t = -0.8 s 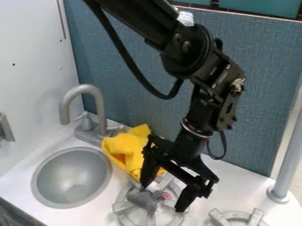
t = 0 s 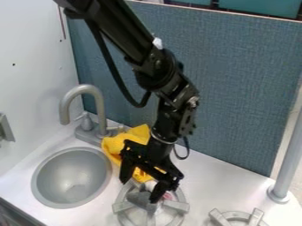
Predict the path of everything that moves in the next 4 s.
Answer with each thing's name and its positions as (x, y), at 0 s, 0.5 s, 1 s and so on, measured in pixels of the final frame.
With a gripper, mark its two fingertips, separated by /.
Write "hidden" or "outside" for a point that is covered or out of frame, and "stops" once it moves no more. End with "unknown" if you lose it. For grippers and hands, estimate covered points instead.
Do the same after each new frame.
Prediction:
grey plush toy: (147, 197) (147, 197) (147, 197) (145, 198) (138, 193) (98, 207) (77, 215) (83, 217) (90, 216)
black robot gripper: (123, 182)/(153, 202) (125, 184)/(153, 198) (133, 188)/(160, 198) (132, 193)/(157, 202) (126, 192)/(150, 200) (85, 206)/(111, 215) (64, 215)/(90, 224) (72, 218)/(96, 224) (74, 218)/(105, 223)

